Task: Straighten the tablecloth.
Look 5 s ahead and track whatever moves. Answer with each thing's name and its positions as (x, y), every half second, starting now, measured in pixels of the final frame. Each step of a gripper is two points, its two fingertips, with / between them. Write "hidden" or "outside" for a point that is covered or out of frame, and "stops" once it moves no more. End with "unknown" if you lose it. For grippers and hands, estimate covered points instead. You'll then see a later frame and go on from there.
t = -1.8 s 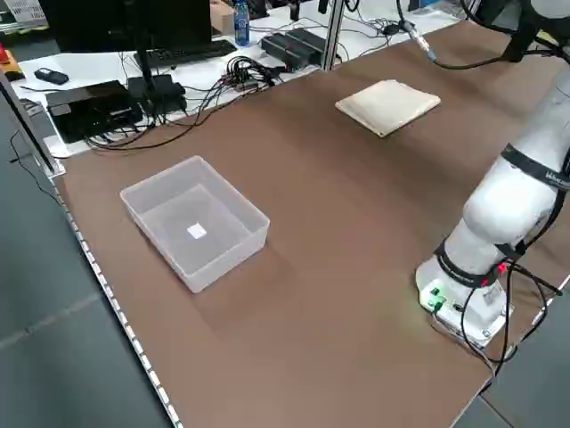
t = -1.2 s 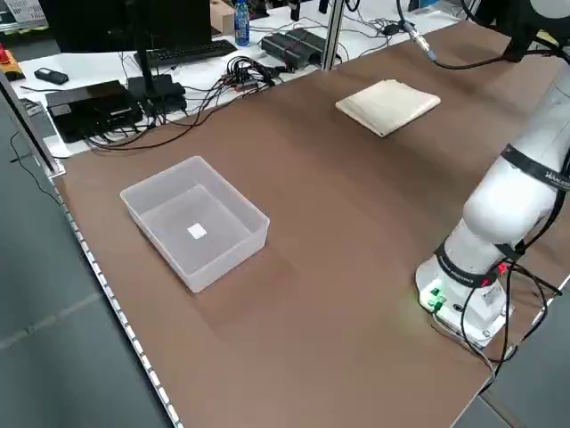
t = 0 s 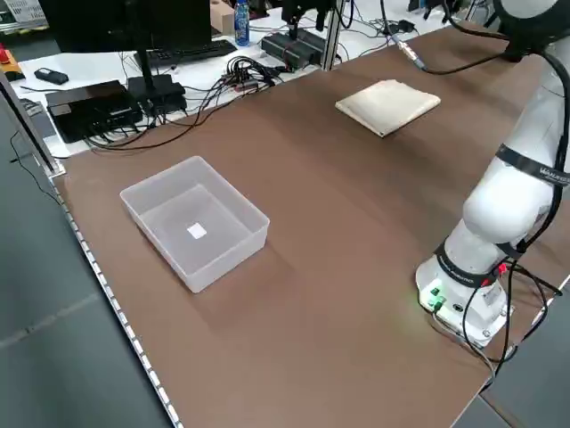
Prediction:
left gripper: (293, 38)/(320, 29) (304, 52)/(329, 42) (315, 67)/(337, 55) (325, 84)/(344, 70) (332, 92)/(349, 79) (338, 100)/(354, 87) (345, 109)/(359, 95) (347, 108)/(352, 103) (354, 106)/(356, 103) (362, 105)/(364, 102) (370, 103)/(372, 101)
right gripper: (425, 19)/(444, 22) (405, 49)/(422, 52) (391, 70)/(407, 74) (387, 79)/(402, 82) (389, 80)/(399, 82) (390, 81)/(396, 82) stops

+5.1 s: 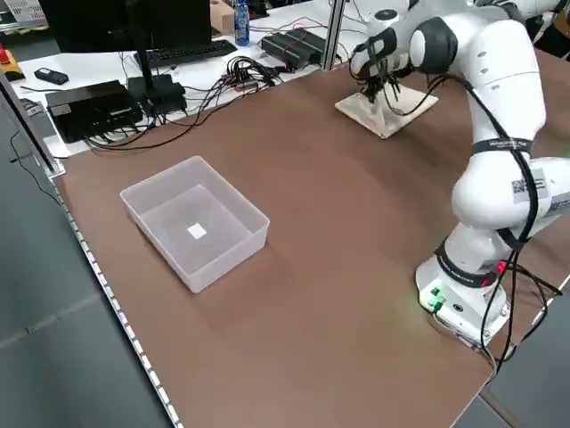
cream tablecloth: (387, 108) (385, 109) (383, 109) (396, 113) (412, 117) (415, 122) stops
left gripper: (371, 103)/(373, 101) (392, 109)/(394, 108) (412, 116)/(414, 115) (427, 124)/(433, 122) (440, 131)/(451, 130) (447, 142)/(457, 141) (425, 112)/(440, 109) (394, 71)/(416, 67) (367, 32)/(391, 26) (347, 14)/(372, 7) (331, 8)/(357, 3)
right gripper: (391, 82)/(394, 83) (391, 82)/(393, 83) (390, 83)/(393, 84) (390, 83)/(393, 84) (391, 83)/(394, 84) (391, 83)/(394, 84) (389, 77)/(397, 79) (386, 69)/(401, 73) (402, 57)/(415, 60) (415, 56)/(425, 60) (424, 64)/(430, 69)

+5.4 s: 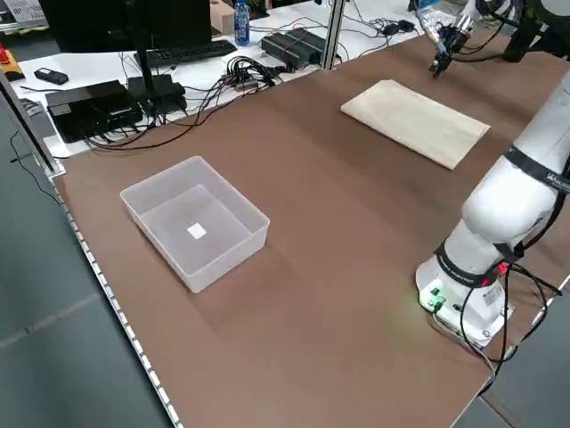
cream tablecloth: (415, 123) (415, 123) (415, 123) (415, 123) (416, 122) (416, 121) (416, 118) (427, 110) (446, 100) (458, 94) (459, 94)
left gripper: (318, 4)/(345, 0) (314, 7)/(342, 3) (311, 11)/(338, 5) (308, 14)/(336, 7) stops
right gripper: (431, 70)/(435, 77) (429, 77)/(432, 84) (427, 84)/(430, 92) (424, 91)/(427, 98) (420, 94)/(423, 99) (417, 98)/(419, 100) (417, 97)/(419, 99) (428, 90)/(430, 92) (448, 81)/(450, 83) (462, 73)/(464, 75) (467, 67)/(469, 70)

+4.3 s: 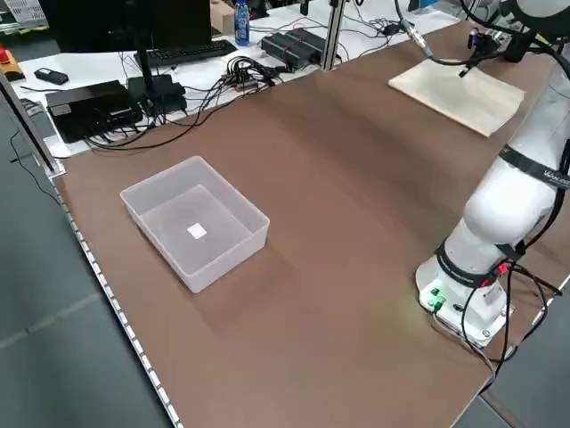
right gripper: (460, 75)/(461, 77) (465, 70)/(467, 72) (470, 64)/(473, 67) (475, 59)/(478, 62) (473, 69)/(476, 74) stops

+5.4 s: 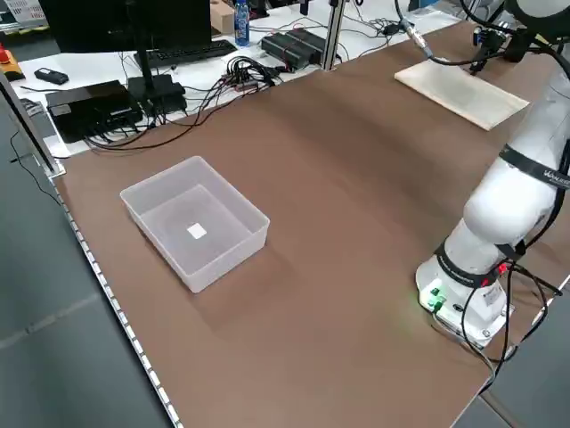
cream tablecloth: (461, 94) (461, 94) (461, 94) (461, 93) (461, 93) (461, 93) (460, 90) (458, 88) (457, 88) (456, 90) (449, 96)
right gripper: (469, 70)/(472, 75) (469, 71)/(472, 75) (469, 71)/(472, 75) (468, 73)/(471, 76) (467, 74)/(470, 76) (467, 76)/(470, 77) (462, 70)/(464, 72) (456, 63)/(458, 64) (446, 60)/(448, 62) (433, 60)/(436, 62) (424, 66)/(427, 69)

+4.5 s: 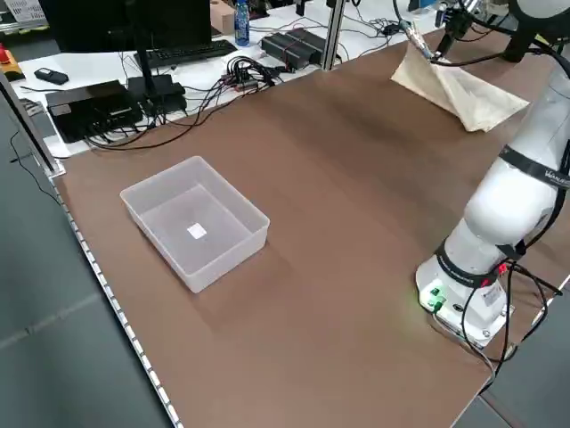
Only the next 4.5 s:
cream tablecloth: (456, 90) (449, 96) (443, 102) (436, 108) stops
right gripper: (433, 60)/(436, 62) (424, 66)/(427, 69) (415, 72)/(418, 77) (406, 78)/(409, 85) (418, 47)/(422, 53) outside outside outside outside outside

